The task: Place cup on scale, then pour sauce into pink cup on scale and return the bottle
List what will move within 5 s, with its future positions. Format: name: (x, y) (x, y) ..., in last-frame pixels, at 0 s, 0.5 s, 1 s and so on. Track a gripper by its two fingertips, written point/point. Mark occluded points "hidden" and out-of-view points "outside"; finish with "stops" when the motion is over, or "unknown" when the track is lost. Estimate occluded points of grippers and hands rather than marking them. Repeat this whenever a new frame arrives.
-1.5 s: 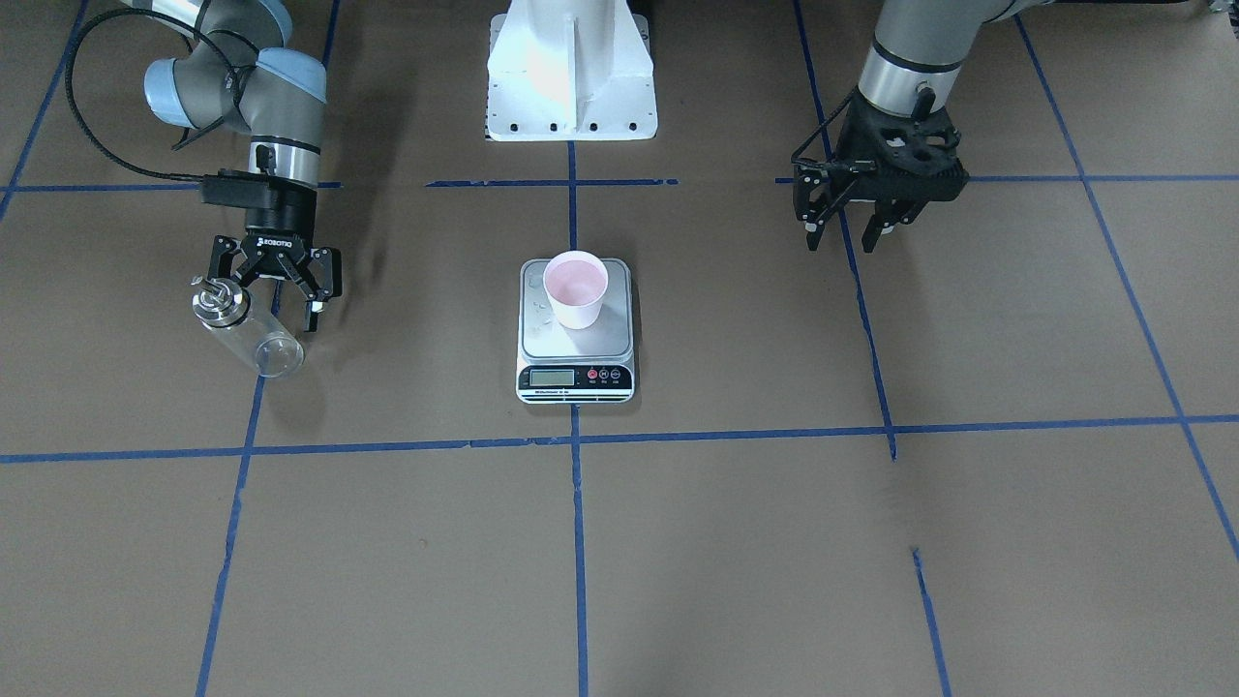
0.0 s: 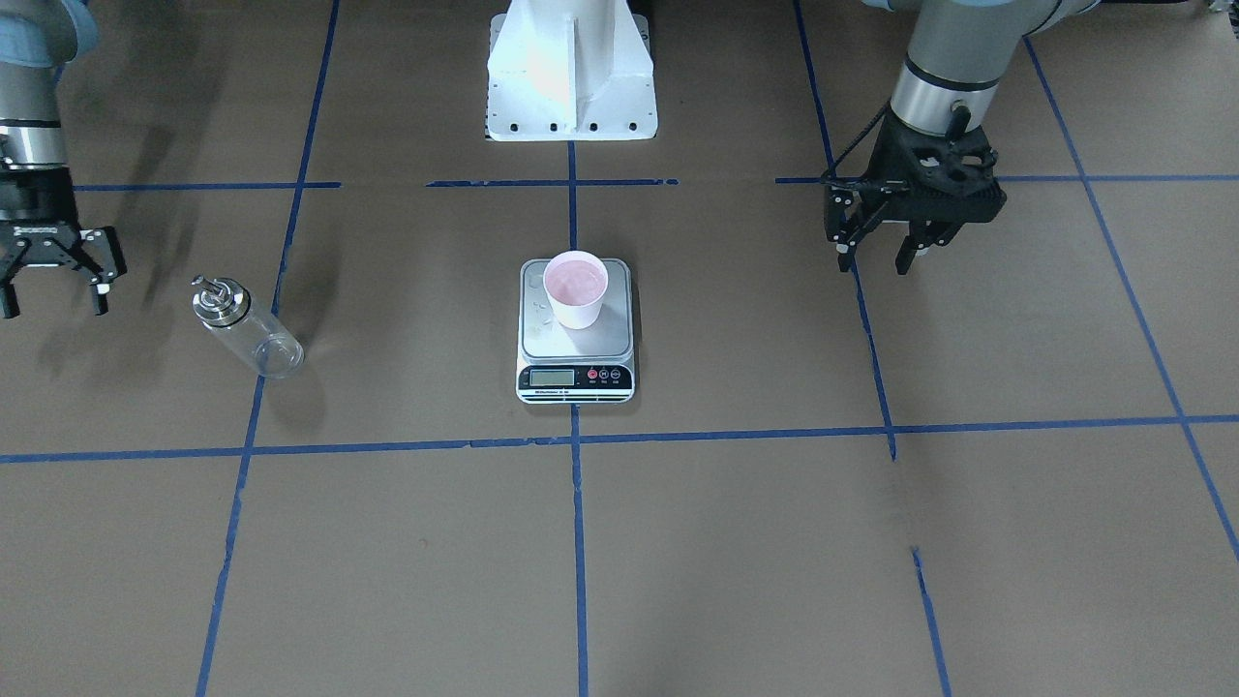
robot's left gripper: (898, 274)/(844, 271) (1015, 342)/(956, 335) outside outside outside outside outside outside outside outside outside
robot's right gripper: (100, 315)/(17, 318) outside outside outside outside outside stops

